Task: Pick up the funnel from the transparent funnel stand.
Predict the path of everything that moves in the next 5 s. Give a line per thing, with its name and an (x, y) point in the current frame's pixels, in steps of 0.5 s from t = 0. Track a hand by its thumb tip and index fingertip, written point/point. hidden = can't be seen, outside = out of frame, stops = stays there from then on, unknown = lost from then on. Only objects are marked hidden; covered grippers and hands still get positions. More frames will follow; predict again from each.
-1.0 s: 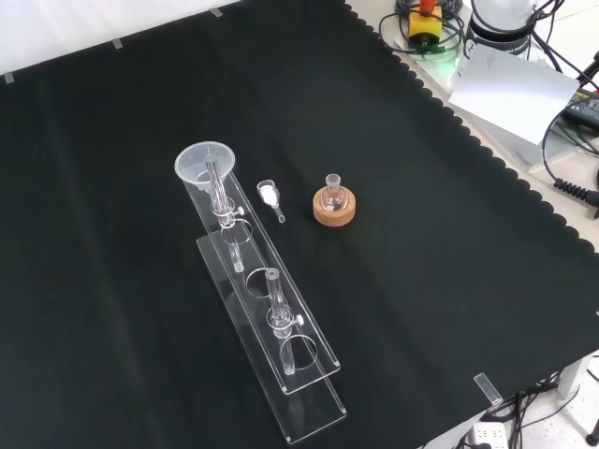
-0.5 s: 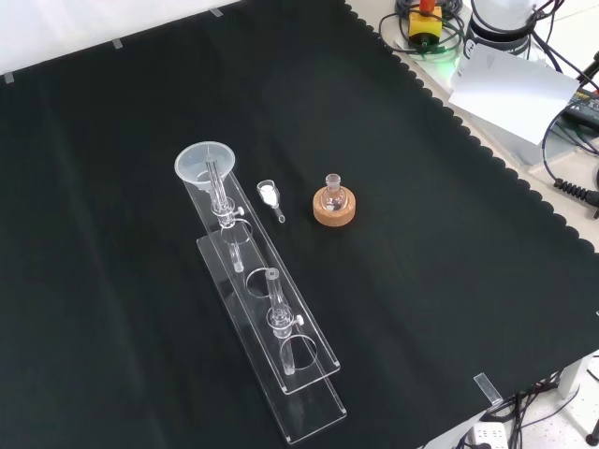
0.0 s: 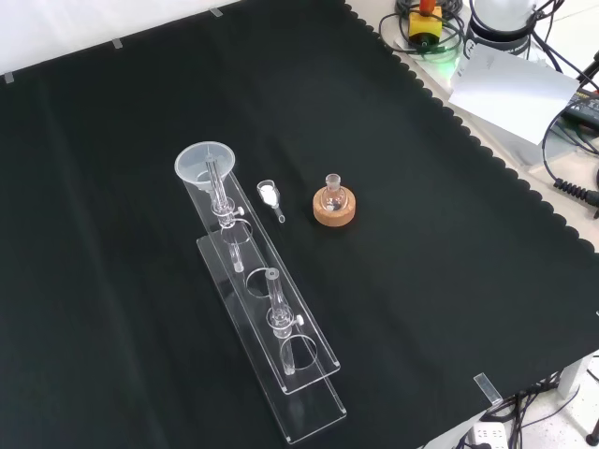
white robot hand: outside outside (209, 65)/(143, 63) (219, 94)/(145, 91) (237, 141)/(147, 139) (247, 157)/(148, 159) (255, 164)/(153, 174) (263, 159)/(166, 176) (257, 161)/(159, 178) (255, 167)/(158, 183) (254, 167)/(160, 182)

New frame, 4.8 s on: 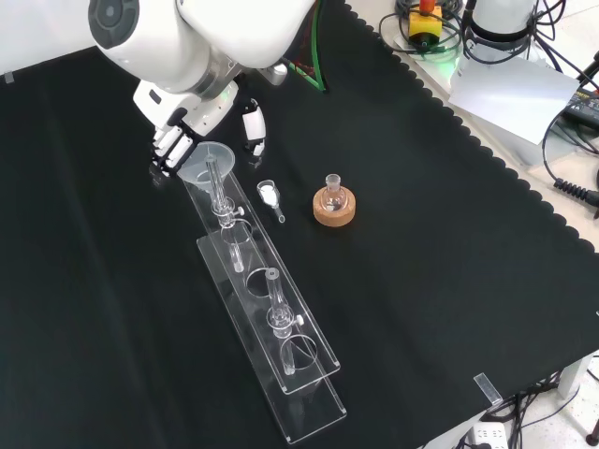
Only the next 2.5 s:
translucent plastic funnel: (206, 168) (209, 167) (212, 165) (215, 164) (207, 132) (202, 112)
transparent funnel stand: (267, 301) (267, 299) (268, 297) (269, 296) (258, 298) (252, 299)
white robot hand: (254, 167)/(158, 183) (254, 167)/(164, 181) (254, 167)/(169, 179) (255, 167)/(175, 177) (248, 137)/(163, 145) (244, 119)/(155, 125)

